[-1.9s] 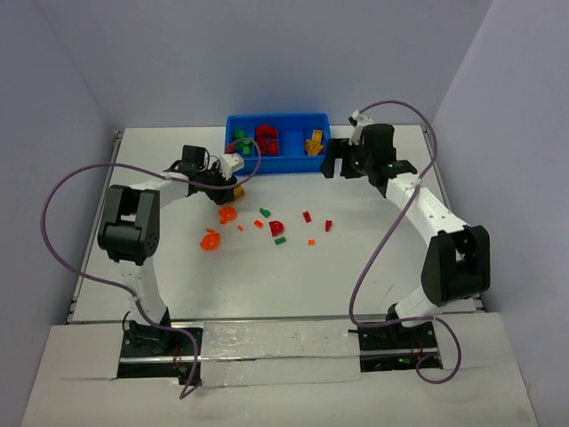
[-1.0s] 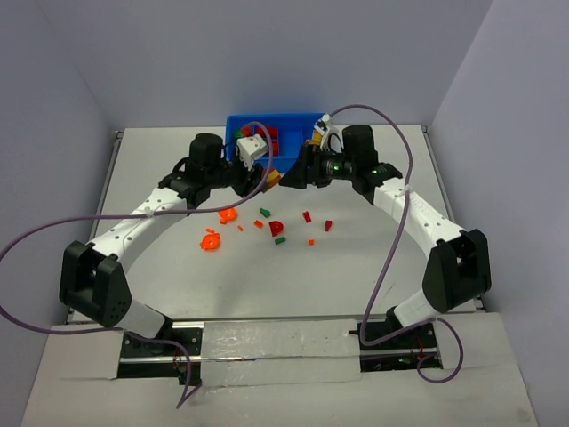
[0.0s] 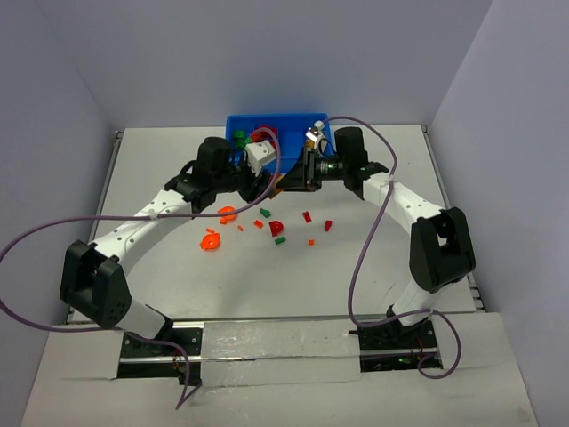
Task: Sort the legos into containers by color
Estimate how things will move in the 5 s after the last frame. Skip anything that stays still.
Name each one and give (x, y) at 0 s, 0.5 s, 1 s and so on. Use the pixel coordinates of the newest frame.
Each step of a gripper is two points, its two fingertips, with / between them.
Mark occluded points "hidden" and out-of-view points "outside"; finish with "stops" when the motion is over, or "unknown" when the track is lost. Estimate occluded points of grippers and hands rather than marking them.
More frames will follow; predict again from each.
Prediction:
yellow lego brick: (277, 185) (283, 187) (285, 201) (281, 212) (280, 213) (284, 215) (297, 203) (308, 129) (310, 125) (309, 125) (309, 135)
red curved lego brick: (274, 181) (279, 182) (281, 197) (276, 208) (276, 209) (273, 208) (248, 177) (237, 147) (231, 136) stops
robot's left gripper: (268, 181)/(275, 192) (254, 184)/(267, 201) (256, 179)/(263, 195) (274, 191)/(275, 205) (278, 198)/(278, 210) (279, 205)/(279, 210) (249, 170)/(252, 176) (236, 141)/(243, 146) (225, 130)/(234, 132) stops
robot's right gripper: (277, 186)/(281, 188) (284, 185)/(288, 187) (289, 200)/(293, 196) (283, 216)/(284, 208) (282, 215)/(283, 207) (284, 218)/(285, 210) (301, 211)/(303, 203) (308, 133)/(317, 130) (312, 126)/(321, 125) (310, 125)/(319, 124) (302, 125)/(325, 124)

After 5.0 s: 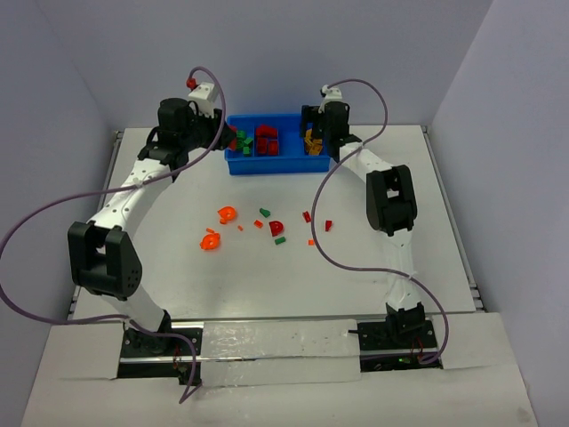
red curved lego brick: (233, 137) (253, 128) (265, 131) (268, 137) (268, 143) (269, 148) stops
robot's left gripper: (227, 132)/(235, 134) (249, 122)/(257, 124) (261, 128)/(269, 129) (264, 131)/(272, 131) (266, 138)/(274, 138) (263, 122)/(278, 122) (218, 110)/(234, 116) (214, 193)/(224, 199) (245, 197)/(252, 207) (262, 196)/(261, 209) (269, 203)/(266, 215)
robot's right gripper: (301, 125)/(325, 124) (313, 103)/(340, 102) (336, 123)/(364, 124) (335, 126)/(362, 126) (334, 126)/(361, 127) (333, 127)/(360, 128) (332, 143)/(359, 139) (329, 179)/(353, 172) (330, 193)/(354, 185) (332, 195)/(356, 185) (333, 198)/(356, 188)

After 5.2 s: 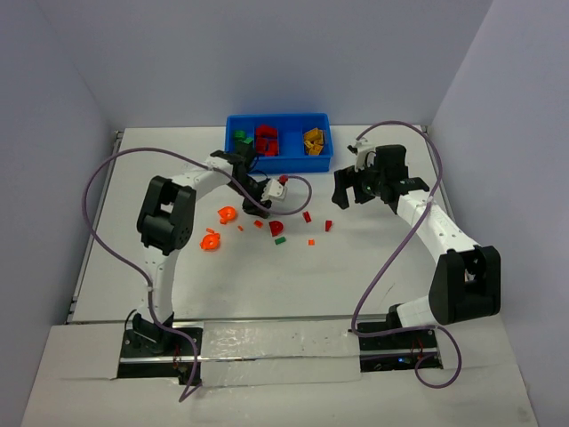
small red rectangular lego: (307, 216) (307, 216) (307, 216) (307, 216) (307, 216) (301, 188) (282, 139) hidden hidden hidden hidden
robot's left gripper: (271, 208)/(267, 218) (268, 212)/(266, 217) (268, 189)/(268, 194) (242, 140)/(244, 145) (240, 129)/(244, 132) (245, 136)/(249, 138) (234, 134)/(251, 140) (219, 134)/(235, 147) (249, 214)/(258, 229) (264, 228)/(272, 243) (277, 232)/(283, 244)
robot's right gripper: (333, 199)/(357, 189) (334, 200)/(358, 189) (319, 209)/(338, 199) (300, 211)/(313, 205) (305, 217)/(308, 215) (301, 200)/(305, 198) (278, 131)/(283, 129) (264, 134)/(268, 134) (263, 139)/(267, 139) (262, 143)/(270, 142) (258, 144)/(274, 142)

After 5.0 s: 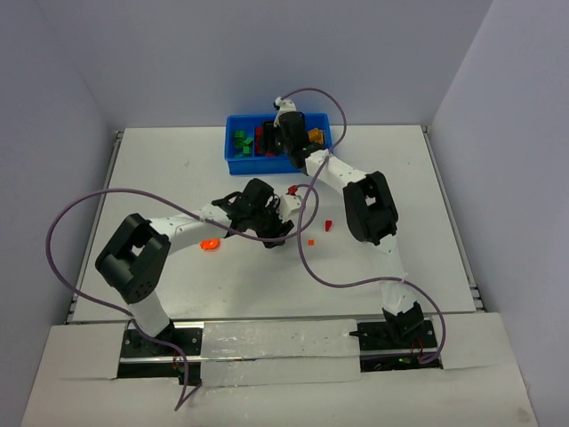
robot's left gripper: (278, 231)/(284, 243) (281, 236)/(287, 246) (284, 243)/(286, 248) (282, 243)/(283, 245) (253, 154)/(255, 155) (247, 136)/(249, 137) (242, 138)/(245, 139) (235, 136)/(246, 139) (230, 123)/(243, 126) (232, 186)/(251, 197) (255, 217)/(272, 232)
robot's right gripper: (259, 143)/(274, 142) (263, 141)/(278, 140) (268, 133)/(283, 132) (294, 119)/(312, 117) (331, 195)/(351, 195) (333, 213)/(352, 213) (330, 219)/(348, 220) (325, 221)/(341, 222) (321, 225)/(334, 225) (324, 220)/(328, 220) (293, 135)/(297, 135)

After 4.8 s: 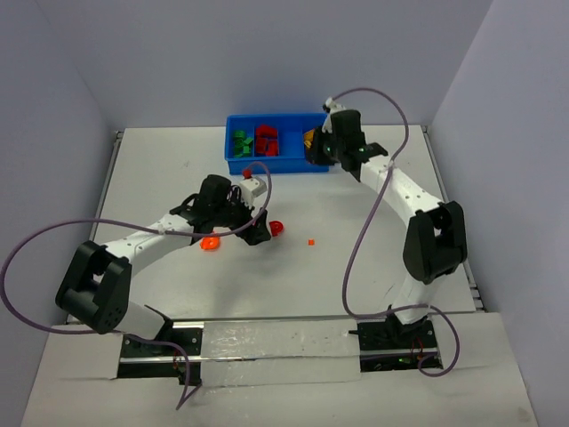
robot's left gripper: (254, 221)/(270, 236) (253, 217)/(270, 233) (248, 217)/(265, 236) (249, 218)/(264, 238) (264, 215)/(275, 236) (273, 218)/(281, 239) (274, 221)/(280, 239) (274, 224)/(278, 235) (280, 186)/(286, 197) (262, 117)/(273, 125) (265, 126)/(275, 133)
robot's right gripper: (307, 158)/(311, 158) (267, 142)/(271, 141) (259, 133)/(264, 133) (255, 137)/(271, 136) (300, 100)/(323, 104) (323, 111)/(346, 116) (326, 114)/(350, 120) (326, 116)/(350, 122) (328, 119)/(353, 124) (336, 139)/(362, 141) (340, 159)/(367, 158)

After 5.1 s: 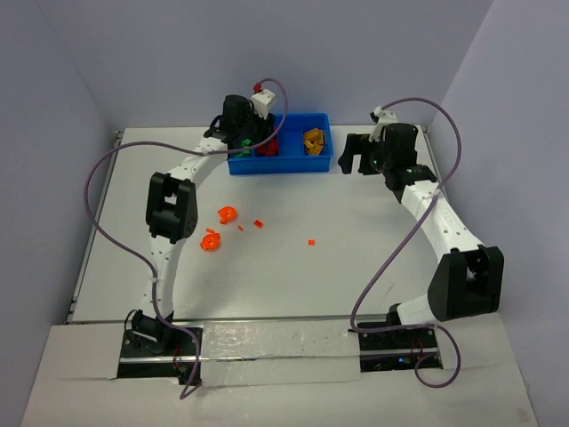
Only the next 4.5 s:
small orange square lego: (311, 242) (311, 242) (311, 242) (311, 242) hidden hidden hidden hidden hidden (287, 150)
robot's left gripper: (264, 128)/(274, 134) (258, 124)/(274, 133) (246, 113)/(269, 123) (203, 135)/(226, 144) (203, 146)/(226, 153) (203, 146)/(226, 153) (203, 146)/(226, 153) (202, 147)/(225, 154) (197, 159)/(220, 166) (192, 177)/(216, 185)
robot's right gripper: (340, 160)/(367, 159) (339, 174)/(365, 168) (332, 203)/(351, 191) (311, 242)/(318, 231) (307, 252)/(314, 242) (306, 247)/(315, 237) (307, 245)/(312, 240) (296, 219)/(301, 214) (283, 131)/(289, 128) (284, 138)/(296, 135)

